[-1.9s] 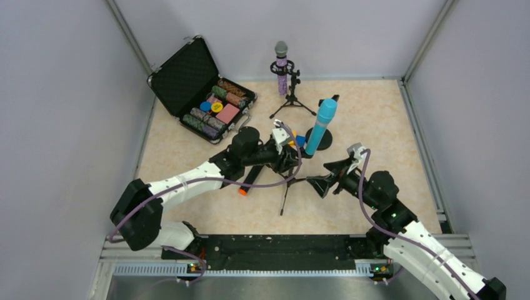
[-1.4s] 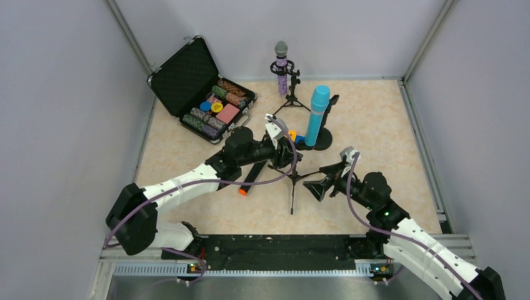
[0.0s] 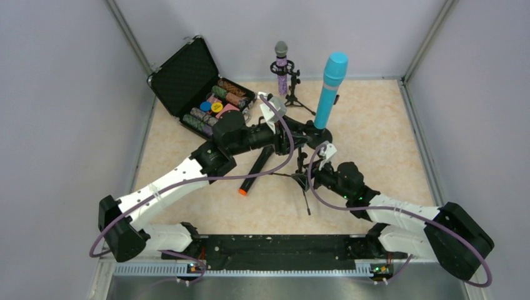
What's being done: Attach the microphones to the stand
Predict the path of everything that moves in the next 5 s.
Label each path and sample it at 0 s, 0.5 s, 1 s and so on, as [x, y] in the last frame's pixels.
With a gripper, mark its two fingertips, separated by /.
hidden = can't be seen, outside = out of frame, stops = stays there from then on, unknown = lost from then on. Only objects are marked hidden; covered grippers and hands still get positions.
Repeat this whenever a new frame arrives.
blue microphone: [330, 89] [327, 84] [325, 79] [302, 63] [267, 52] [232, 50] [196, 56] [163, 70] [169, 74] [168, 75] [162, 82]
black tripod stand: [302, 166] [300, 162] [297, 159] [285, 149] [263, 141] [240, 138] [216, 140] [194, 150] [192, 157] stops
robot's left gripper: [306, 127]/[311, 137] [304, 124]/[309, 134] [300, 117]/[307, 126] [287, 104]/[294, 112] [258, 92]/[266, 98] [227, 90]/[237, 94] [199, 101]/[210, 102] [171, 117]/[183, 115] [176, 118]/[187, 116] [175, 118]/[187, 116] [172, 124]/[184, 121]

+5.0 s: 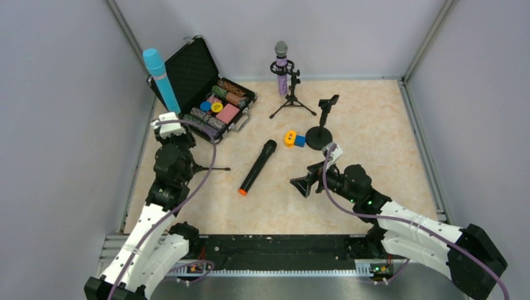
blue microphone: [161, 80] [169, 98] [174, 109] [173, 109] [171, 106] [177, 96] [173, 82] [176, 73] [178, 75] [179, 78] [181, 81]
robot's left gripper: [172, 124]/[184, 121] [166, 128]/[189, 122] [168, 133]/[190, 127] [173, 147]/[191, 140] [176, 147]/[185, 144] [183, 139]/[193, 137] [179, 125]/[189, 124] [175, 115]/[186, 114] [179, 120]/[190, 119] [176, 121]/[186, 120] [179, 126]/[190, 125]
robot's right gripper: [291, 180]/[306, 167] [291, 180]/[306, 167] [291, 180]/[306, 168] [291, 180]/[306, 168] [291, 180]/[306, 168] [281, 176]/[296, 163] [256, 170]/[269, 154] [244, 172]/[255, 155] [245, 174]/[256, 156] [247, 177]/[259, 159] [249, 178]/[261, 160]

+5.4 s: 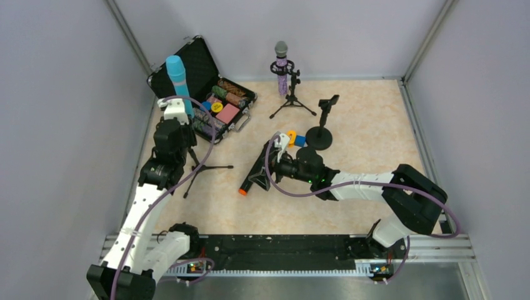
blue microphone: [181, 86] [183, 99] [185, 108] stops
robot's left gripper: [180, 129]/[190, 128] [185, 141]/[195, 139] [181, 145]/[201, 142] [173, 139]/[197, 135] [184, 126]/[208, 129] [226, 129]/[243, 138] [250, 139]/[267, 149] [281, 121]/[297, 131] [311, 117]/[322, 128] [325, 108]/[332, 116] [328, 120]/[330, 124]
robot's right gripper: [249, 178]/[261, 160] [251, 181]/[263, 163] [252, 178]/[264, 160] [254, 175]/[267, 158] [269, 150]/[285, 136] [301, 124]/[318, 118] [324, 111]/[345, 114] [334, 121]/[353, 127] stops

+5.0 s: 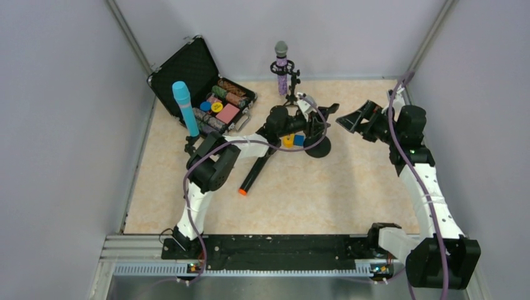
black round-base stand: [320, 135] [320, 157] [318, 165] stops
black microphone with orange end: [258, 167] [258, 167] [258, 167] [258, 167] [258, 167] [258, 167] [258, 167] [258, 167] [258, 167] [263, 154] [276, 134]
robot's left gripper: [328, 120]/[330, 124] [329, 143]/[331, 149] [329, 154]/[330, 159] [321, 147]/[325, 168] [303, 147]/[311, 168] [269, 154]/[285, 170] [246, 162]/[265, 175] [241, 174]/[258, 184] [246, 179]/[252, 183] [249, 173]/[257, 177] [262, 142]/[269, 147]

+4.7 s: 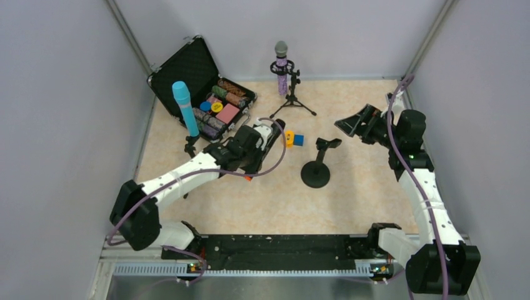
black microphone with orange end: [265, 149] [281, 127] [296, 120] [305, 128] [308, 134] [309, 137] [313, 139] [320, 141] [335, 137] [354, 130] [359, 127]
robot's left gripper: [252, 163]/[260, 168] [269, 136]/[276, 142] [294, 142]/[296, 149] [300, 151]/[301, 157] [302, 157]/[303, 163] [302, 158]/[303, 164] [296, 146]/[303, 161] [288, 137]/[299, 153] [291, 140]/[302, 158] [310, 153]/[316, 169] [325, 150]/[328, 163]
robot's right gripper: [336, 122]/[350, 128] [330, 124]/[342, 124] [321, 133]/[324, 120] [308, 137]/[308, 122] [303, 131]/[303, 120] [303, 126]/[302, 121] [302, 126]/[303, 121] [310, 130]/[314, 125] [342, 118]/[351, 114] [359, 112]/[368, 109] [356, 111]/[365, 109]

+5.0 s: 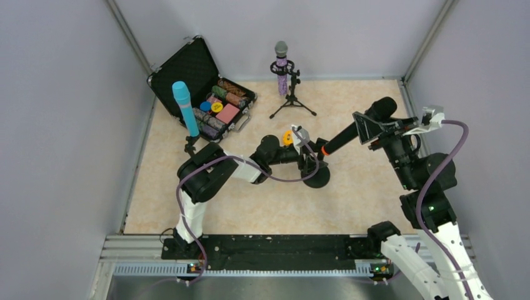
black round-base stand: [318, 166] [309, 171] [298, 178] [293, 182] stops
black microphone with orange end: [359, 127] [359, 126] [359, 126] [358, 126] [357, 127] [355, 128] [346, 127] [326, 128] [314, 132] [318, 133] [332, 131]
robot's left gripper: [325, 150]/[328, 163] [320, 158]/[321, 164] [308, 166]/[309, 172] [302, 174]/[303, 180] [292, 166]/[299, 185] [277, 161]/[288, 184] [274, 137]/[289, 160] [279, 143]/[292, 165] [276, 146]/[289, 169] stops
robot's right gripper: [356, 111]/[365, 109] [355, 111]/[364, 109] [355, 111]/[364, 109] [353, 111]/[362, 109] [352, 112]/[361, 110] [350, 113]/[359, 111] [342, 113]/[350, 111] [319, 113]/[327, 112] [307, 118]/[314, 115] [312, 117]/[320, 114] [326, 116]/[335, 114]

